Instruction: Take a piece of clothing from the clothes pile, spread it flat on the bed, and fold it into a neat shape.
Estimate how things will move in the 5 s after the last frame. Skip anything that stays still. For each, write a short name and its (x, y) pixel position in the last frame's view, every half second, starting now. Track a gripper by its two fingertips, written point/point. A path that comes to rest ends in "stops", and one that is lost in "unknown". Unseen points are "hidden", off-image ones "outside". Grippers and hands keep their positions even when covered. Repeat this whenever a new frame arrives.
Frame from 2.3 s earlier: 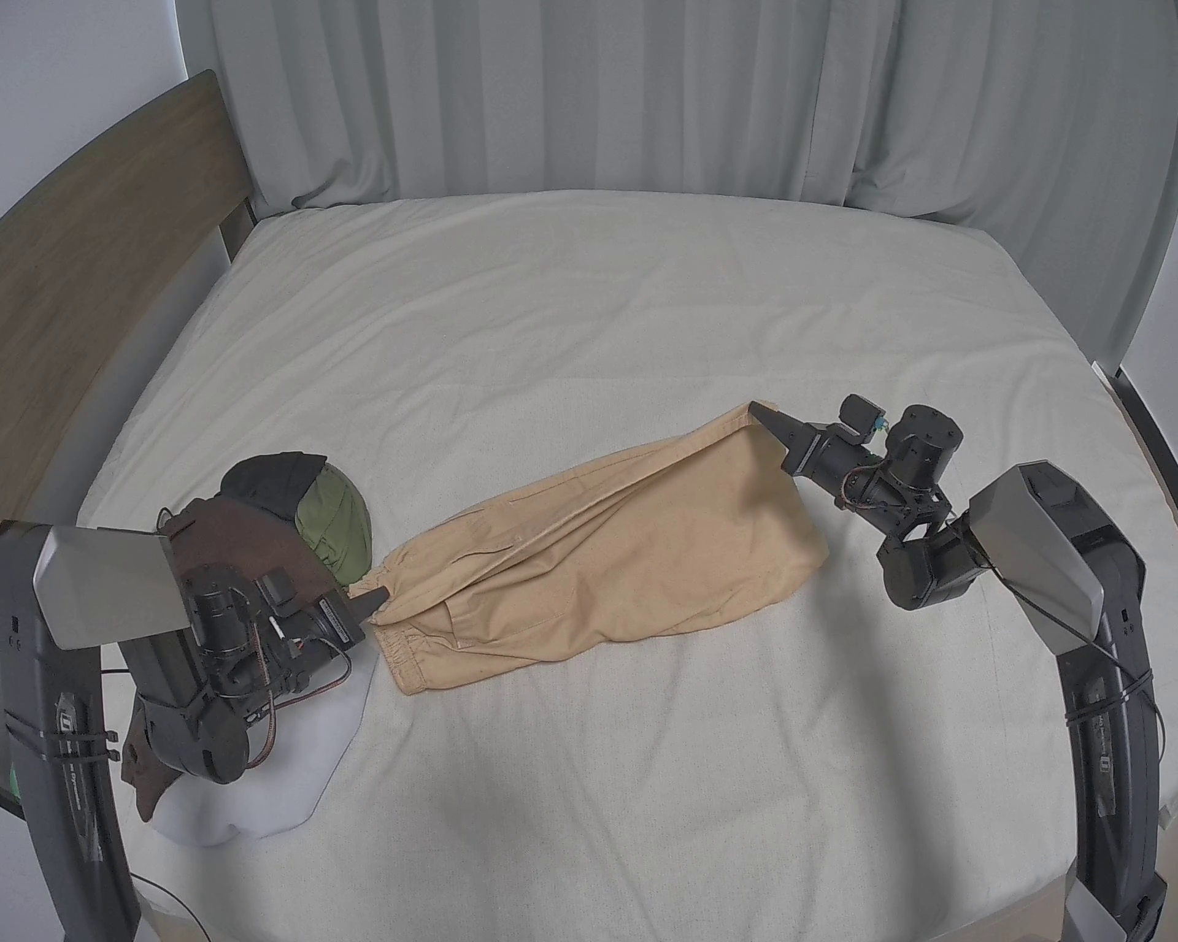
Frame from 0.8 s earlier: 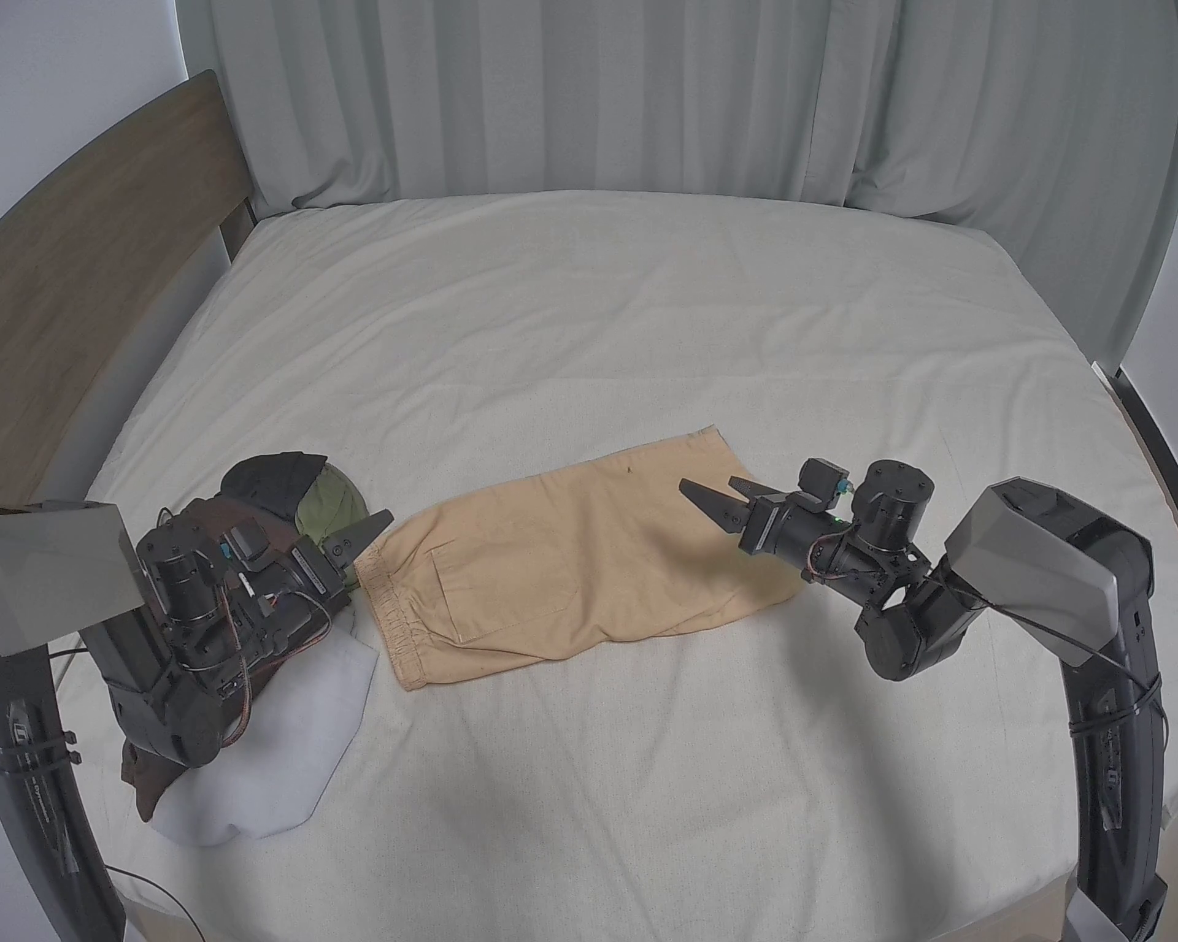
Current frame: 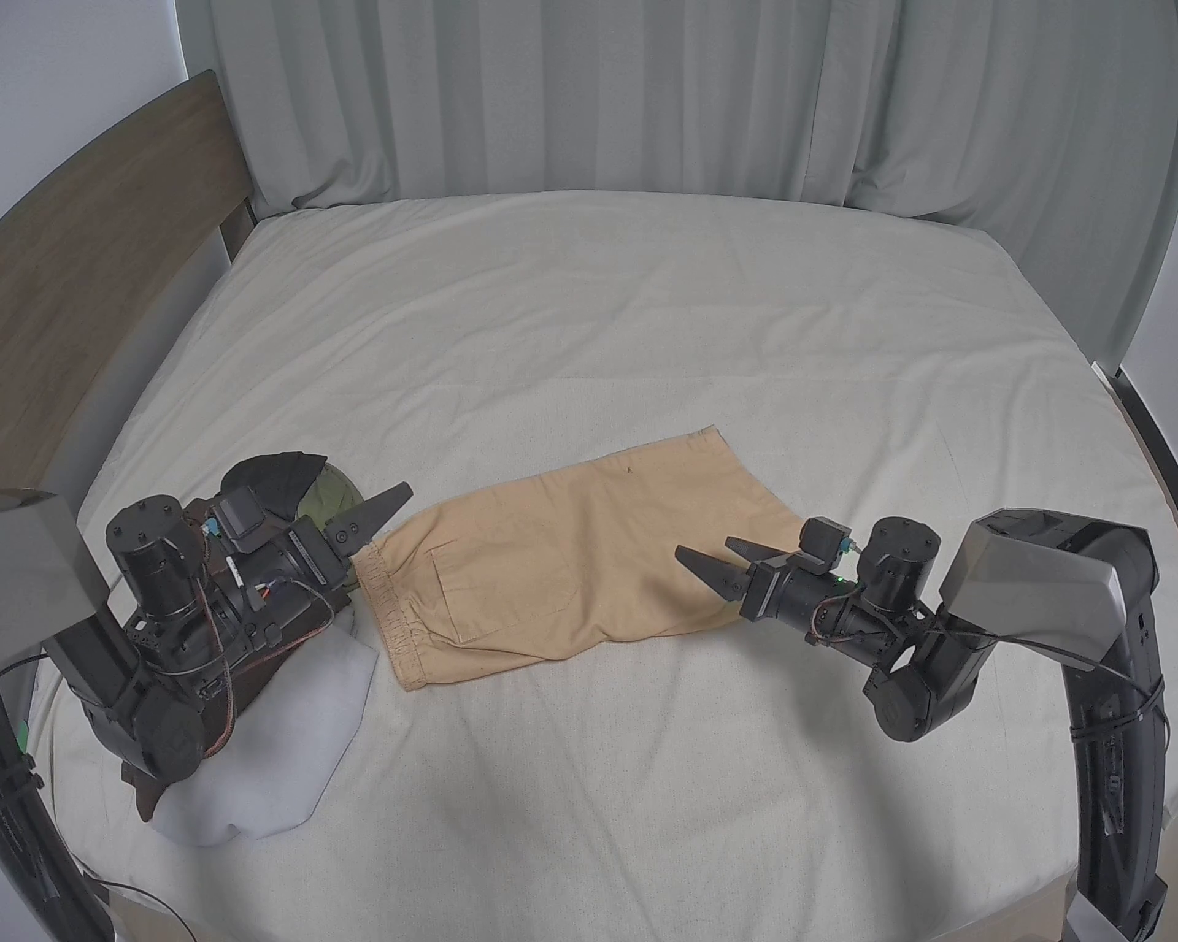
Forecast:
tan shorts: (593, 557) (593, 557) (593, 557) (593, 557) (593, 557) (593, 557) (593, 557) (596, 561) (604, 572) (616, 591) (632, 622)
robot's left gripper: (361, 522)/(407, 494) (365, 514)/(426, 513) (370, 530)/(442, 568) (372, 545)/(445, 592) (371, 545)/(444, 592) (370, 541)/(443, 588) (376, 547)/(448, 593) (379, 556)/(451, 601) (381, 563)/(451, 602) stops
robot's right gripper: (681, 546)/(730, 537) (676, 591)/(725, 580) (676, 623)/(726, 611) (688, 635)/(736, 625) (695, 614)/(742, 613) (661, 603)/(709, 611) (650, 588)/(694, 597) (673, 598)/(676, 598) (685, 607)/(688, 607) (699, 630)/(702, 630) (718, 679)/(721, 680)

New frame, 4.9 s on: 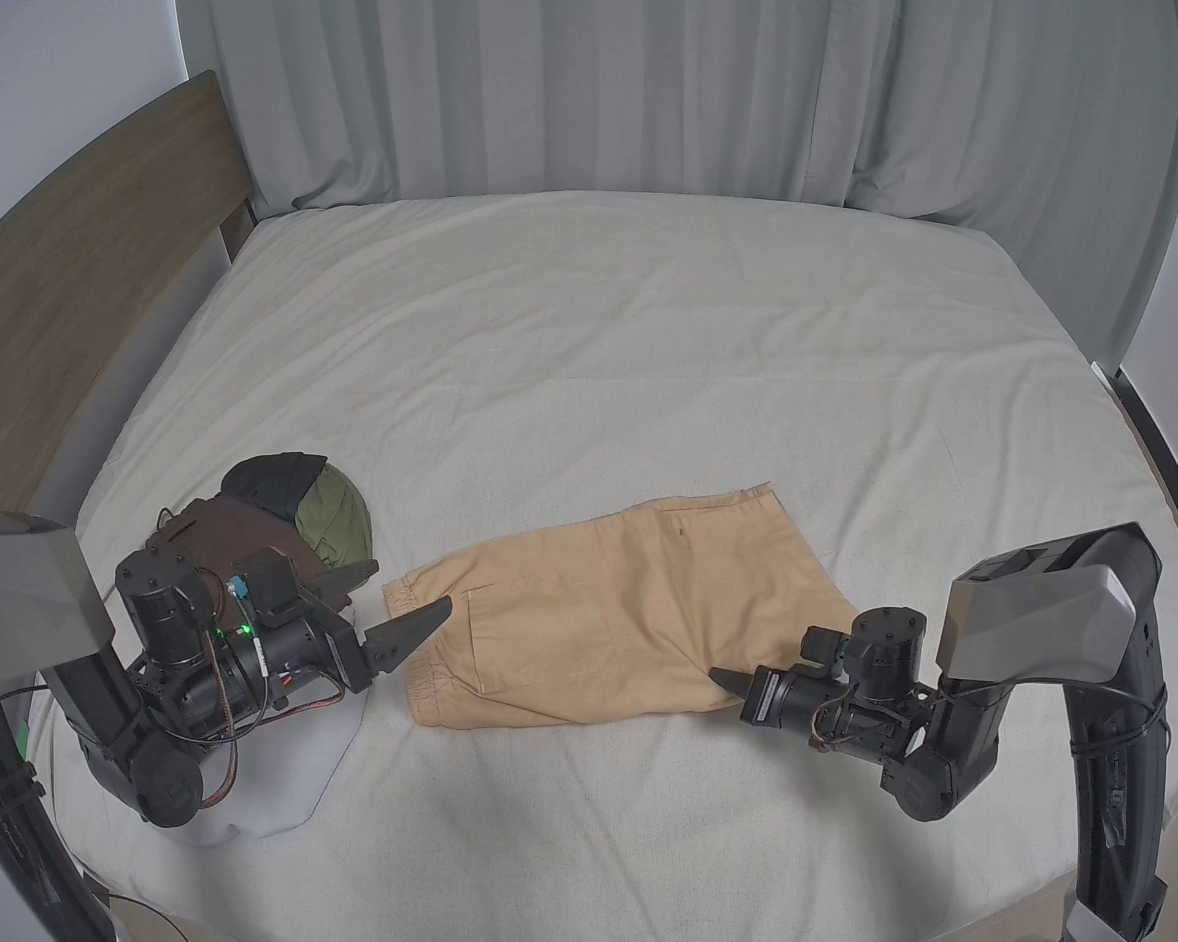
tan shorts: (628, 614) (650, 651) (655, 666) stops
robot's left gripper: (378, 568)/(447, 606) (379, 571)/(448, 609) (379, 574)/(449, 611) (380, 576)/(450, 612) (380, 575)/(449, 612) (384, 583)/(451, 616) (390, 598)/(455, 629) (393, 607)/(458, 637) (400, 629)/(461, 647) (400, 655)/(458, 654) (419, 686)/(476, 680)
robot's right gripper: (713, 668)/(717, 669) (741, 720)/(745, 720) (742, 739)/(745, 739) (715, 758)/(776, 760) (734, 787)/(791, 778) (731, 698)/(769, 679) (774, 601)/(799, 590) (786, 571)/(808, 563) (785, 570)/(808, 562) (780, 577)/(805, 568) (777, 581)/(803, 573)

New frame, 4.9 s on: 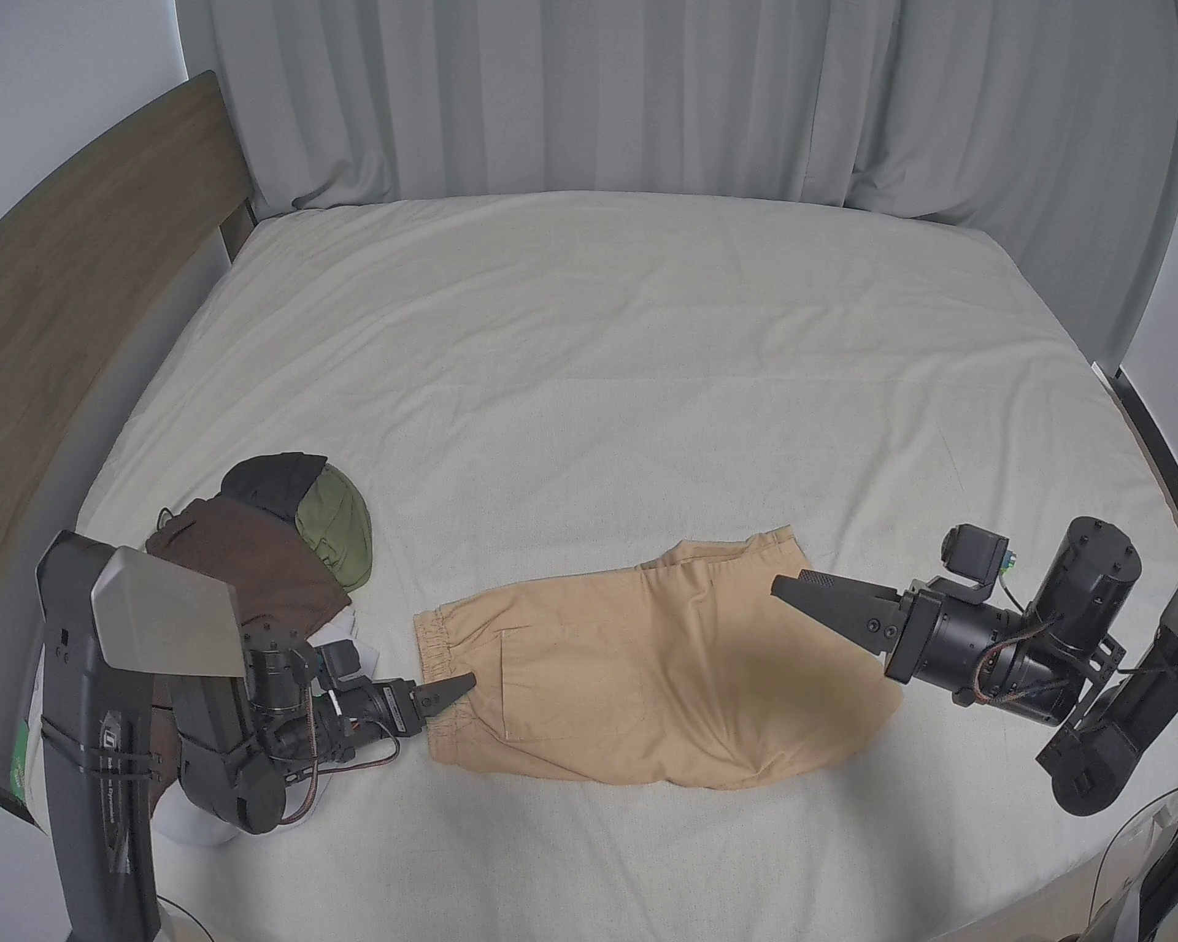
tan shorts: (657, 670) (657, 670) (653, 669) (640, 669) (624, 671) (611, 677) (599, 677) (598, 677) (604, 675) (615, 672) (627, 669)
robot's left gripper: (417, 684)/(474, 680) (444, 689)/(501, 673) (462, 690)/(482, 684) (436, 683)/(442, 681) (413, 671)/(418, 669) (400, 678)/(406, 677) (379, 667)/(384, 666) (390, 657)/(395, 656) (415, 644)/(420, 643) (442, 633)/(447, 632) (471, 620)/(476, 618)

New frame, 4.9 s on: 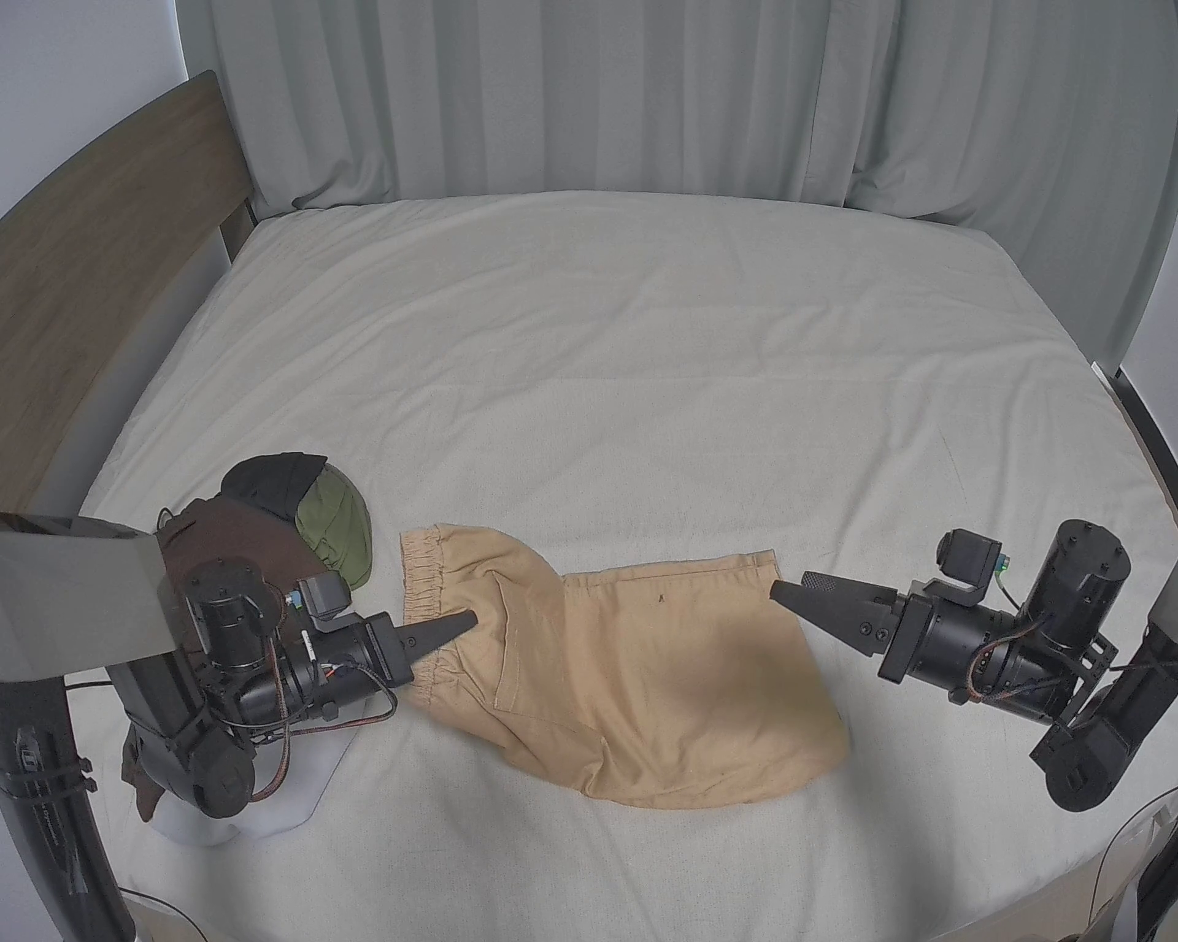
tan shorts: (626, 670) (631, 668) (648, 665) (662, 664) (675, 666) (688, 668) (697, 672) (705, 677) (710, 681) stops
robot's left gripper: (469, 622)/(474, 620) (484, 612)/(489, 610) (521, 602)/(526, 600) (552, 606)/(557, 603) (588, 617)/(593, 614) (623, 623)/(628, 619) (667, 630)/(673, 626) (694, 645)/(700, 643) (680, 671)/(730, 651) (636, 656)/(692, 644) (520, 582)/(579, 581)
robot's right gripper: (776, 586)/(806, 574) (789, 561)/(818, 553) (800, 545)/(829, 541) (814, 529)/(843, 528) (825, 520)/(853, 521) (837, 506)/(864, 510) (845, 497)/(872, 503) (846, 495)/(873, 501) (842, 502)/(870, 508) (805, 572)/(838, 573) (774, 679)/(817, 666)

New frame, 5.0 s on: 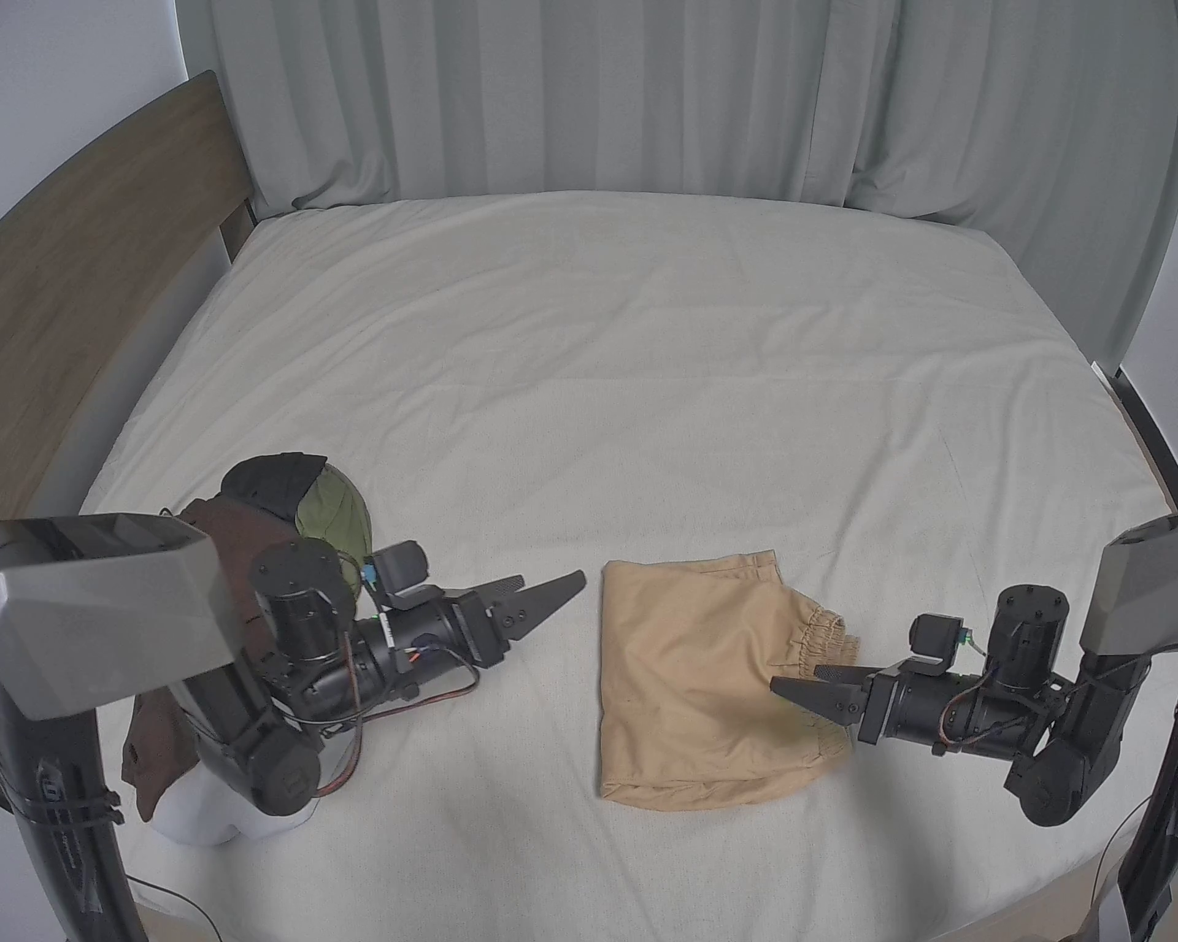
robot's left gripper: (520, 582)/(579, 581) (417, 561)/(479, 615) (349, 543)/(404, 604) (350, 545)/(404, 607) (354, 547)/(408, 609) (354, 544)/(409, 609) (355, 534)/(411, 603) (359, 537)/(414, 607) (363, 542)/(418, 613) stops
robot's right gripper: (774, 679)/(817, 666) (762, 728)/(809, 709) (756, 778)/(806, 757) (760, 675)/(812, 669) (761, 658)/(812, 659) (769, 671)/(819, 669) (795, 734)/(846, 714) (801, 755)/(852, 741) (789, 766)/(840, 752) (769, 757)/(820, 742) (791, 750)/(799, 747)

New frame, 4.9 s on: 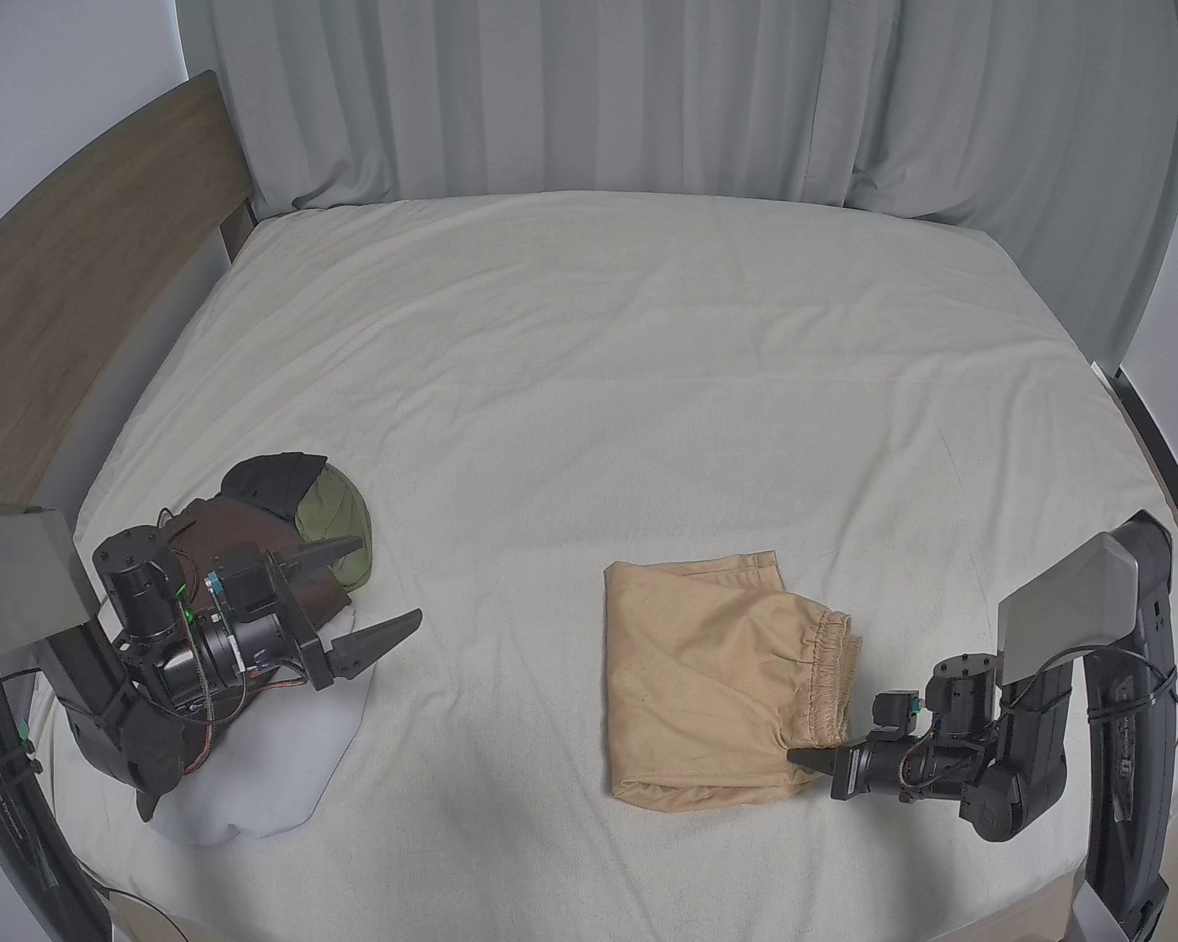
tan shorts: (722, 683) (718, 677) (716, 662) (713, 644) (705, 618) (698, 576) (690, 519) (676, 479) (662, 454) (651, 419) (642, 405)
robot's right gripper: (793, 750)/(799, 748) (787, 725)/(794, 722) (781, 680)/(789, 676) (778, 639)/(786, 635) (767, 596)/(774, 593) (759, 542)/(765, 540) (752, 477)/(758, 477) (739, 434)/(745, 434) (714, 413)/(720, 414) (698, 370)/(704, 371) (683, 357)/(689, 359)

